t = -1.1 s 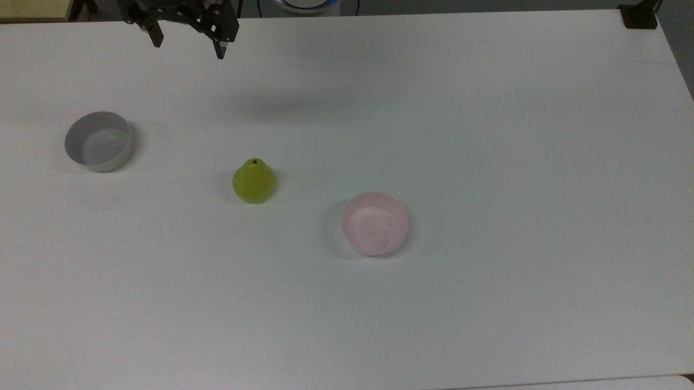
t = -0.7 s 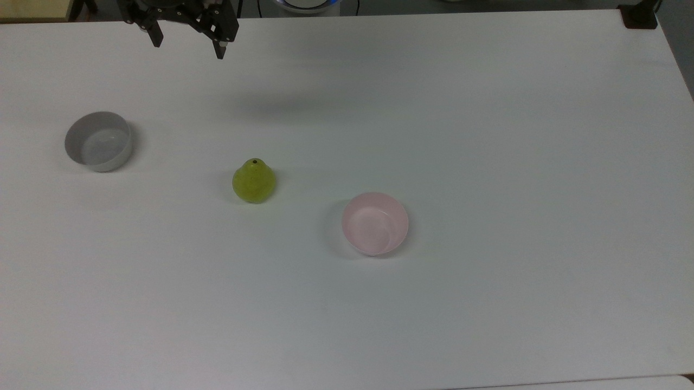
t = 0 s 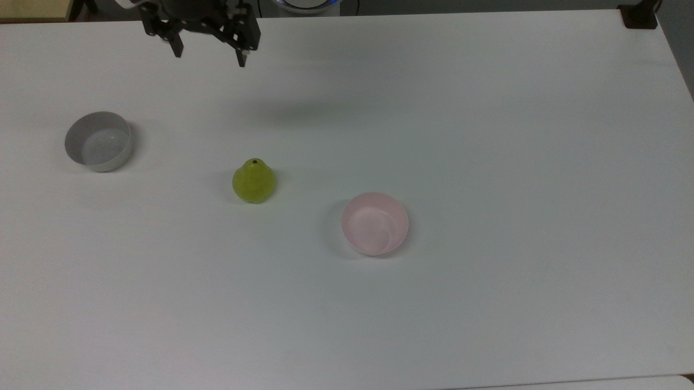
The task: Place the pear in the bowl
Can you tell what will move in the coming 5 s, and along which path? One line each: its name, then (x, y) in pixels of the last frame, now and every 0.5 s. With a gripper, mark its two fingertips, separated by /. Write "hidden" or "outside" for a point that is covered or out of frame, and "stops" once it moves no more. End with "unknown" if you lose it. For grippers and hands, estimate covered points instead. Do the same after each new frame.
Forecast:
green pear: (254, 181) (254, 181) (254, 181) (254, 181) (253, 176) (256, 158) (269, 132) (338, 177) (366, 207) (372, 220) (376, 227)
gripper: (185, 54)/(242, 63) (212, 112)/(267, 116) (231, 157)/(281, 156) (233, 176)/(280, 174) (236, 179)/(274, 177) (224, 151)/(267, 150) (244, 128)/(289, 128) (325, 175)/(370, 176) (347, 203)/(389, 207) (355, 211)/(395, 214) (354, 214)/(403, 217)

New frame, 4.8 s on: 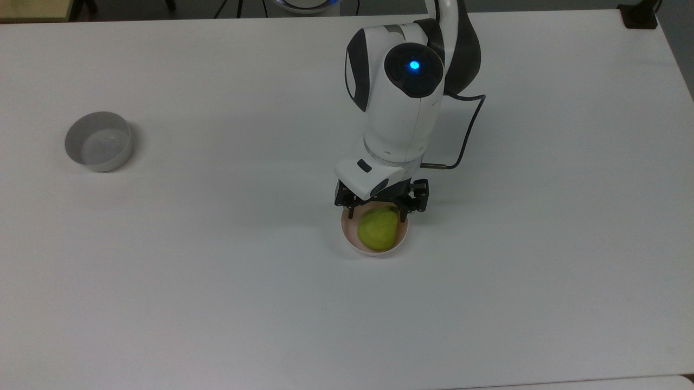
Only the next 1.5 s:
gripper: (355, 213)/(401, 217) (354, 209)/(406, 213) (299, 124)/(358, 131) (188, 45)/(247, 49)

